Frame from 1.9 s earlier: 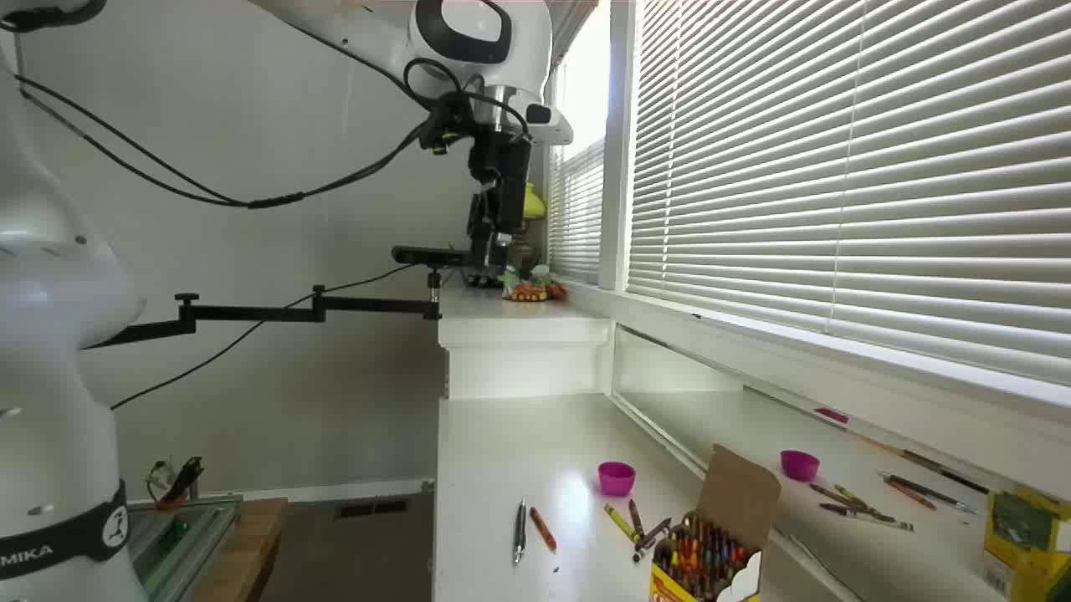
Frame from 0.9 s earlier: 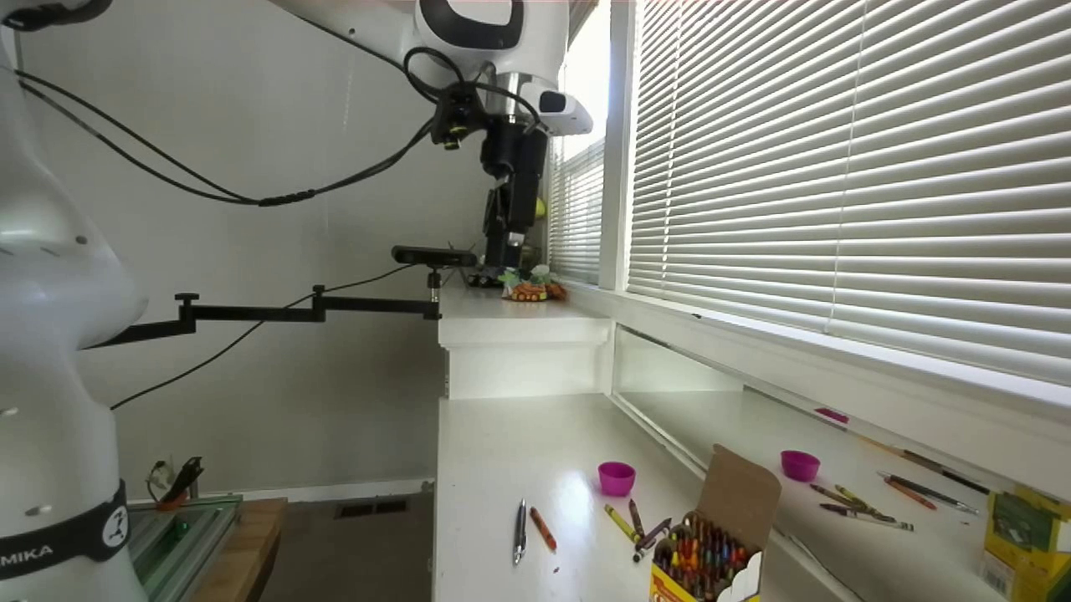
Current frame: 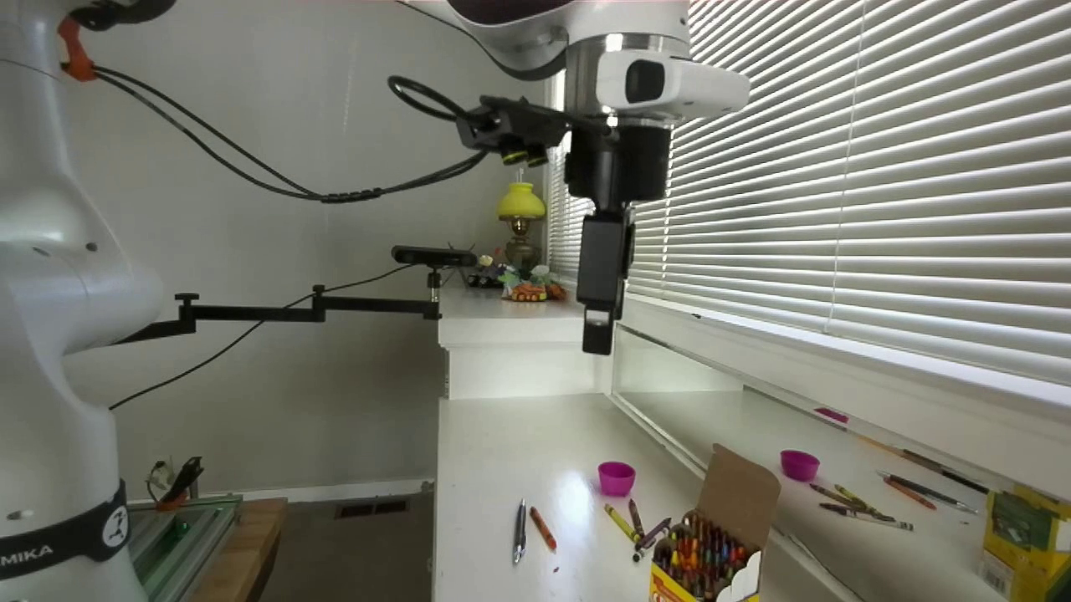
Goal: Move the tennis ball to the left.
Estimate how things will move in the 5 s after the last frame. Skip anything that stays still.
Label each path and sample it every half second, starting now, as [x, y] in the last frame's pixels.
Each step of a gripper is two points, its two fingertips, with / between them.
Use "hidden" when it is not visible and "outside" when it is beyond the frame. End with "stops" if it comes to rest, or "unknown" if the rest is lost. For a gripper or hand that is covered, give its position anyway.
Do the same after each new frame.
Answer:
gripper: [596, 350]/[609, 320] [620, 447]/[650, 402] [659, 553]/[707, 487] [693, 567]/[734, 496] outside/[800, 592] outside outside outside outside outside outside

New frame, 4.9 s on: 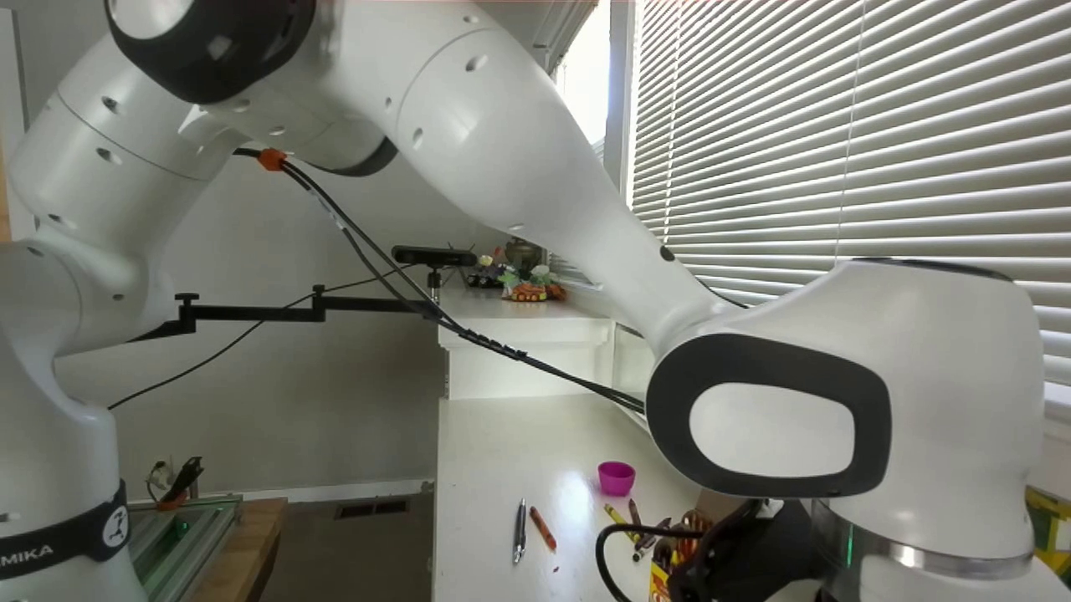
yellow-green tennis ball: hidden hidden [880, 590] [809, 526] [738, 463] [670, 405] [665, 439] [661, 480] [662, 519] [664, 537] [664, 540]
gripper: outside outside outside/[898, 594] [805, 470]/[799, 433] [724, 425]/[708, 401] [686, 427]/[670, 406] [679, 460]/[665, 435] [674, 506]/[660, 477] [677, 546]/[666, 514] [678, 576]/[669, 541] [683, 561]/[667, 520]

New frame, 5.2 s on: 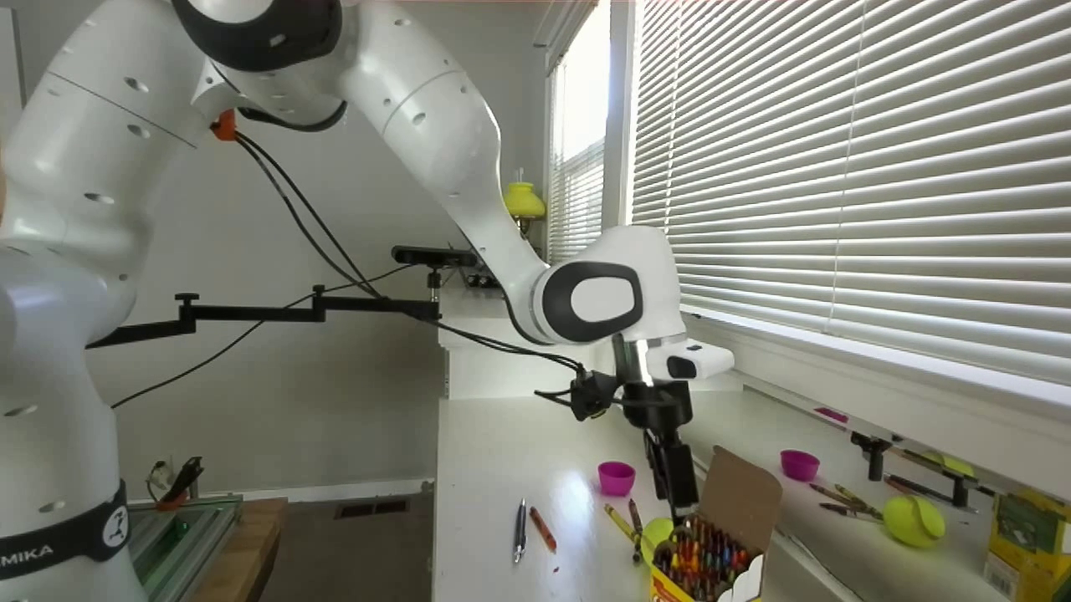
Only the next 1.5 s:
gripper: [685, 535]/[667, 501] [650, 440]/[636, 430] [589, 344]/[581, 351] [586, 344]/[578, 352]

